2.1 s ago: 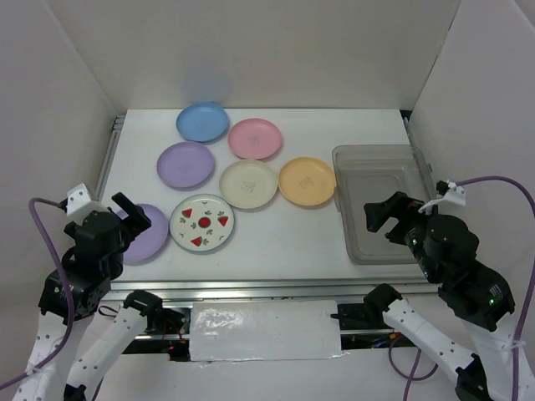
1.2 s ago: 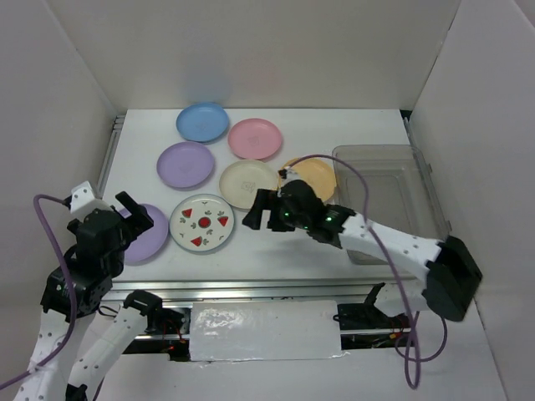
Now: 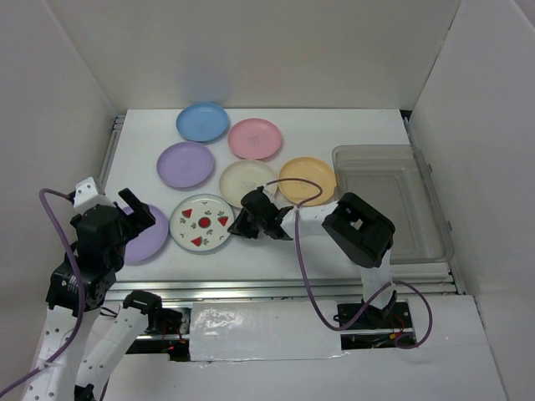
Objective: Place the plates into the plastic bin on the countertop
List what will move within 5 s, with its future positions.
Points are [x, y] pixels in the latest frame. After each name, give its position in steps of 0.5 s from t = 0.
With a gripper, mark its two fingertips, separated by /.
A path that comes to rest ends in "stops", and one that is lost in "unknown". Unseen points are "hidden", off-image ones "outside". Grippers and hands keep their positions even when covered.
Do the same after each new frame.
watermelon-pattern plate: [201, 222] [215, 234] [216, 217] [356, 168] [374, 188] [374, 197] stops
robot's left gripper: [116, 220]/[147, 203] [115, 221]/[145, 204] [114, 221]/[145, 204] [114, 221]/[144, 204] [117, 220]/[148, 204] [121, 219]/[152, 204] [115, 222]/[145, 205] [87, 243]/[112, 215] stops
robot's right gripper: [231, 229]/[233, 230] [244, 239]/[244, 239] [253, 220]/[253, 220] [376, 184]/[376, 184] [388, 212]/[388, 212] [389, 194]/[393, 218] [322, 158]/[339, 174] [174, 198]/[200, 202] [159, 219]/[182, 223] [168, 226]/[179, 228] [169, 228]/[177, 229]

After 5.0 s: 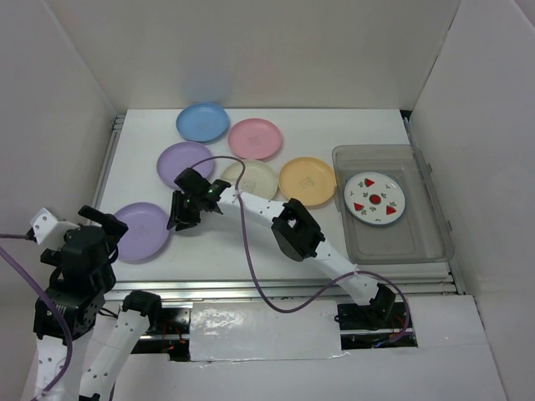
purple plate: [140, 231] [143, 229] [153, 220] [231, 156] [361, 176] [375, 180] [376, 196] stops
purple plate: [186, 165] [186, 165] [186, 165] [186, 165] [186, 165] [186, 165] [186, 165] [186, 165] [186, 165] [186, 165] [177, 174]
robot's left gripper: [87, 241]/[111, 213] [87, 239]/[111, 212] [88, 239]/[113, 212] [90, 237]/[117, 211] [98, 232]/[125, 208] [101, 230]/[129, 207] [106, 226]/[134, 204] [151, 215]/[176, 197] [163, 205]/[177, 182] [165, 191]/[173, 176] [156, 194]/[156, 194]
robot's right gripper: [169, 228]/[177, 229] [171, 231]/[177, 232] [179, 234]/[179, 234] [280, 153]/[280, 153] [387, 202]/[387, 202] [387, 205]/[387, 206] [388, 185]/[397, 211] [343, 164]/[361, 179] [300, 217]/[313, 214] [302, 224]/[316, 219] [305, 223]/[321, 218]

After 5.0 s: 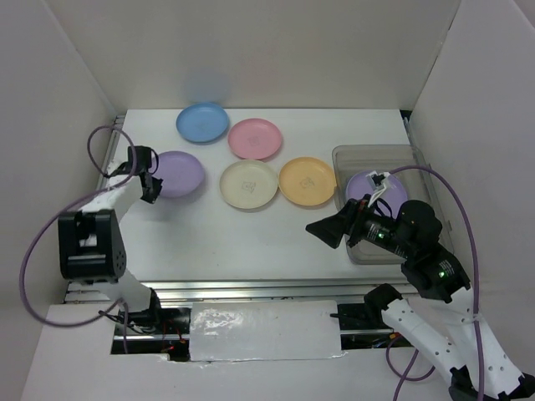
purple plate: [176, 174] [269, 142] [372, 194] [377, 186] [375, 193] stops
cream plate: [248, 184] [248, 184] [248, 184] [248, 184] [248, 184] [248, 184] [248, 184] [249, 188] [278, 217] [281, 208] [339, 173]
robot's left gripper: [156, 194]/[156, 194] [240, 150]/[240, 150] [336, 193]/[336, 193] [348, 182]/[348, 182] [345, 174]/[371, 174] [210, 175]/[232, 158] [212, 198]/[232, 186] [214, 197]/[215, 197] [246, 215]/[246, 215] [237, 208]/[237, 208] [214, 201]/[243, 193]
robot's right gripper: [305, 223]/[321, 218] [354, 206]/[369, 215] [420, 217]/[428, 227] [392, 218]/[406, 228] [390, 221]/[405, 229] [346, 214]/[365, 223] [333, 211]/[352, 219] [325, 205]/[346, 213] [297, 195]/[323, 202] [302, 205]/[302, 205] [378, 187]/[378, 187]

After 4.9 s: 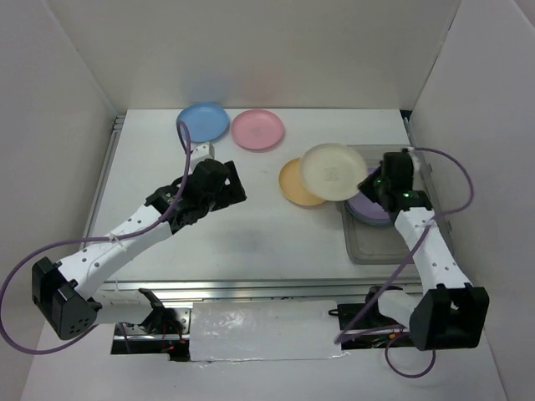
cream plate: [334, 172] [381, 181] [379, 188] [376, 192] [379, 192] [379, 192] [379, 192] [379, 192] [379, 192] [379, 192] hidden
orange plate: [307, 181] [307, 181] [307, 181] [305, 182] [298, 186] [290, 186] [305, 185] [359, 188] [380, 191] stops
robot's left gripper: [214, 199]/[243, 190] [231, 214]/[260, 211] [251, 202]/[277, 198] [275, 187]/[295, 180] [254, 197]/[254, 197] [256, 188]/[256, 188] [228, 191]/[258, 184] [213, 208]/[243, 203] [215, 204]/[244, 199] [193, 176]/[212, 158] [182, 155]/[190, 135]
robot's right gripper: [361, 185]/[361, 185] [404, 205]/[404, 205] [400, 172]/[411, 199] [367, 175]/[382, 194] [354, 178]/[369, 193] [308, 193]/[324, 201] [339, 184]/[340, 185] [397, 197]/[398, 198] [403, 171]/[412, 198] [366, 180]/[377, 201] [318, 197]/[330, 203]

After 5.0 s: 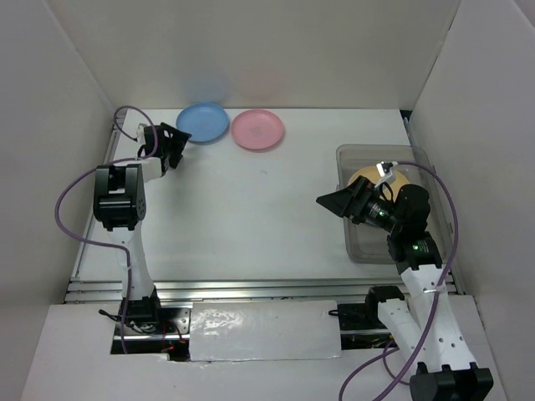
blue plate: [202, 122] [202, 122] [198, 129] [219, 149] [262, 190] [314, 170] [373, 180] [379, 188] stops
robot's left gripper: [182, 155]/[190, 135] [186, 145]/[193, 130] [183, 145]/[184, 142] [199, 162]/[201, 160] [231, 192]/[233, 191] [203, 198]/[232, 189] [190, 213]/[219, 205] [193, 213]/[220, 206] [205, 175]/[220, 156] [230, 140]/[243, 126] [235, 144]/[236, 144]
robot's right gripper: [318, 197]/[330, 203] [319, 201]/[332, 202] [319, 201]/[333, 202] [298, 185]/[317, 191] [286, 193]/[299, 196] [326, 182]/[326, 182] [398, 200]/[398, 200] [405, 173]/[416, 201] [345, 183]/[357, 196] [333, 194]/[346, 201] [337, 197]/[350, 199]

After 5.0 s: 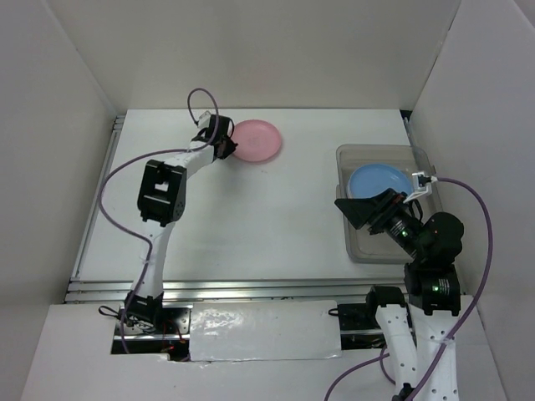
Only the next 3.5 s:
pink plate: [255, 140] [272, 180] [267, 200] [318, 194] [385, 184] [380, 187] stops
robot's left gripper: [232, 150]/[233, 150] [246, 185]/[248, 184] [236, 200]/[237, 200] [188, 209]/[219, 201] [173, 230]/[205, 225] [171, 230]/[203, 226] [119, 212]/[155, 200] [98, 234]/[132, 223]
robot's right gripper: [337, 197]/[350, 199] [314, 189]/[334, 200] [300, 205]/[300, 205] [360, 196]/[360, 196] [403, 208]/[403, 208] [402, 167]/[415, 194] [358, 191]/[386, 199] [401, 246]/[431, 244]

